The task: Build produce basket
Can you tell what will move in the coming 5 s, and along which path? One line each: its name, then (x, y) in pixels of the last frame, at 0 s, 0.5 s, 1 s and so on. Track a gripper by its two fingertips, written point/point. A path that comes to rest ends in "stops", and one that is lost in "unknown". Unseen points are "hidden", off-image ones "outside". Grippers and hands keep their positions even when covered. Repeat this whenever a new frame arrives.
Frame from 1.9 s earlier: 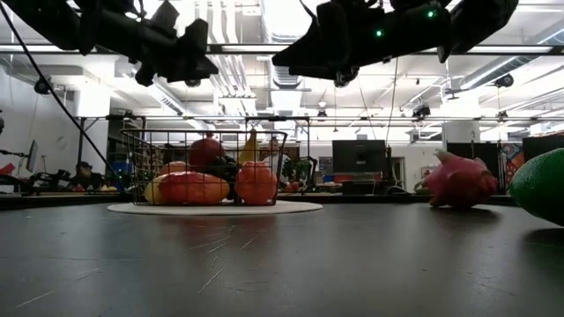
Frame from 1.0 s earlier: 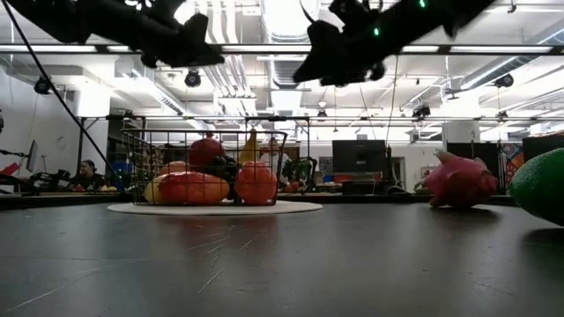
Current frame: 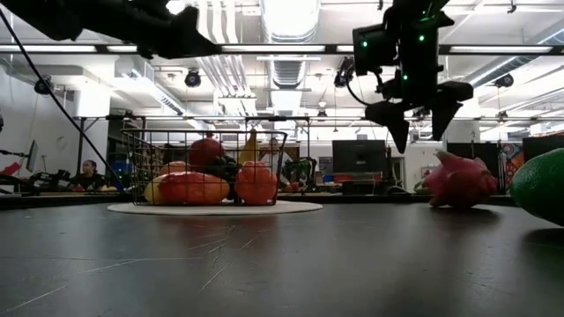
pink dragon fruit: (459, 180) (459, 180) (462, 181) (467, 182) (422, 157) (343, 81) (303, 53) (295, 60) (295, 62) (274, 74) (198, 88)
left gripper: (222, 51)/(219, 48) (220, 25)/(217, 23) (219, 22)/(216, 20) (219, 26)/(217, 23) (220, 26)/(217, 23) (224, 13)/(221, 10) (238, 7)/(235, 3) (264, 11)/(259, 7) (297, 16)/(287, 14) (276, 39)/(270, 36) (208, 64)/(198, 60)
right gripper: (402, 154)/(437, 141) (396, 151)/(428, 139) (416, 165)/(448, 151) (441, 184)/(473, 168) (411, 154)/(435, 141) (344, 63)/(359, 62) (305, 34)/(317, 38) (296, 43)/(308, 45) (295, 43)/(308, 46) (299, 54)/(318, 71) (316, 57)/(329, 77)

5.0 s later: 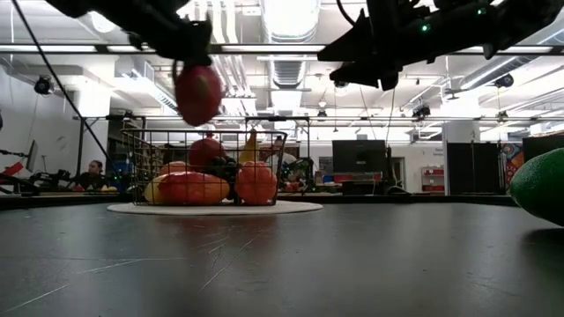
pink dragon fruit: (198, 88) (179, 116) (174, 132) (169, 139) (162, 144) (162, 148) (164, 152) stops
green avocado: (552, 187) (552, 187) (552, 187) (552, 187) (552, 187) (552, 187) (552, 187) (552, 187) (550, 187) (515, 175) (378, 110)
left gripper: (208, 64)/(198, 60) (194, 94)/(183, 88) (194, 110)/(184, 105) (197, 110)/(183, 105) (198, 100)/(180, 96) (199, 90)/(183, 87) (199, 79)/(189, 77) (204, 66)/(196, 67) (206, 63)/(197, 66) (207, 62)/(198, 66) (210, 60)/(201, 66)
right gripper: (316, 57)/(329, 77) (315, 63)/(328, 83) (316, 66)/(329, 85) (320, 67)/(333, 90) (327, 67)/(339, 97) (365, 87)/(383, 114) (411, 112)/(436, 133) (505, 135)/(528, 150) (560, 159)/(562, 180) (520, 156)/(536, 181) (380, 100)/(395, 120)

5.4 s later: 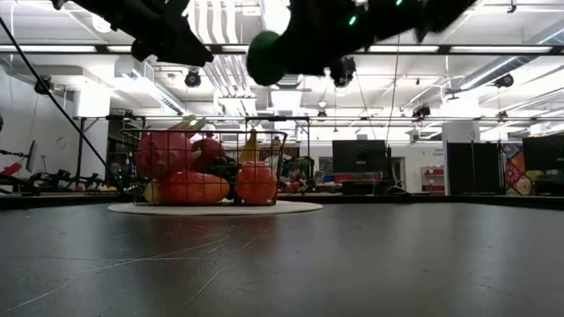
green avocado: (269, 58) (265, 109) (243, 144) (208, 155) (214, 158) stops
red chili pepper: hidden hidden hidden hidden hidden hidden hidden hidden (25, 181) (90, 80) (188, 14)
left gripper: (213, 59)/(204, 65) (212, 38)/(205, 49) (207, 37)/(202, 53) (188, 58)/(180, 92) (128, 25)/(44, 67) (75, 49)/(26, 100) (0, 166)/(0, 158) (0, 191)/(0, 186) (40, 165)/(32, 161) (134, 65)/(112, 63) (196, 0)/(180, 0)
right gripper: (268, 55)/(282, 70) (261, 107)/(279, 120) (257, 102)/(283, 110) (264, 98)/(287, 102) (265, 100)/(271, 103) (269, 108)/(273, 111) (271, 113)/(275, 115) (271, 114)/(276, 117) (267, 109)/(274, 114) (257, 87)/(266, 98) (250, 40)/(248, 61)

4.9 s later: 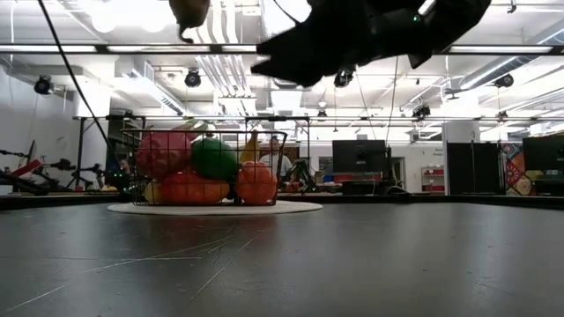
red chili pepper: (189, 11) (188, 26) (210, 18) (224, 18) (230, 33) (240, 57) (263, 114) (267, 152) stops
left gripper: (196, 0)/(180, 0) (197, 0)/(179, 0) (216, 0)/(202, 0) (224, 0)/(212, 0) (215, 0)/(201, 0) (196, 0)/(183, 0) (178, 3)/(172, 0) (178, 4)/(172, 0) (155, 45)/(148, 69) (141, 70)/(133, 110) outside
right gripper: (253, 49)/(250, 70) (238, 2)/(241, 29) (226, 5)/(228, 23) (220, 9)/(221, 20) (223, 25)/(226, 34) (229, 62)/(235, 68) (255, 109)/(264, 117) (251, 128)/(271, 130) (253, 99)/(269, 104) (253, 85)/(267, 92) (252, 96)/(266, 101)

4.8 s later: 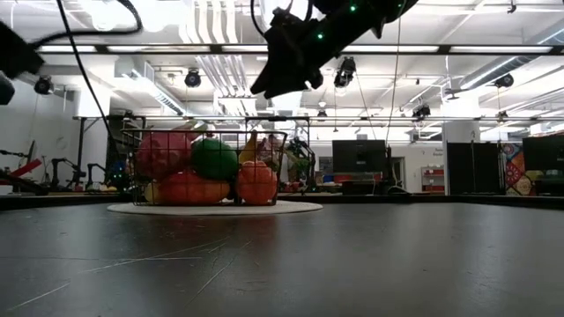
bunch of red grapes: hidden hidden hidden (95, 84) (226, 74) (241, 127) (248, 147) stops
left gripper: outside outside outside (97, 60)/(80, 61) (227, 55)/(218, 56) (243, 110)/(235, 112) (247, 130)/(240, 128) (223, 108)/(218, 107) (193, 77)/(189, 80) (168, 61)/(165, 64) (146, 54)/(143, 57)
right gripper: (250, 91)/(264, 97) (256, 101)/(269, 106) (263, 105)/(276, 110) (280, 91)/(292, 99) (301, 62)/(305, 74) (305, 62)/(305, 74) (307, 68)/(306, 78) (316, 70)/(316, 78) (326, 71)/(327, 76) (358, 64)/(361, 63) (406, 51)/(410, 44)

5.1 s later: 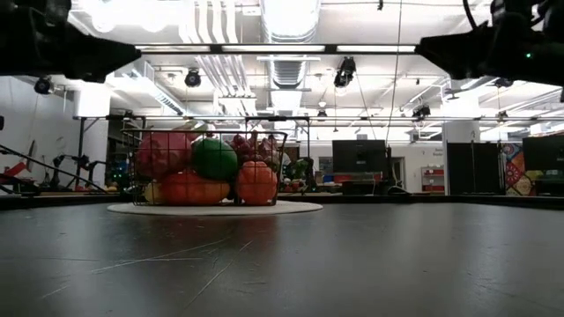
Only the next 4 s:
left gripper: (142, 53)/(139, 55) (144, 65)/(142, 69) (145, 62)/(143, 65) (148, 67)/(145, 71) (149, 76)/(147, 79) (151, 84)/(149, 87) (152, 88)/(149, 92) stops
right gripper: (415, 48)/(420, 41) (434, 39)/(440, 30) (439, 32)/(446, 23) (434, 41)/(440, 32) stops

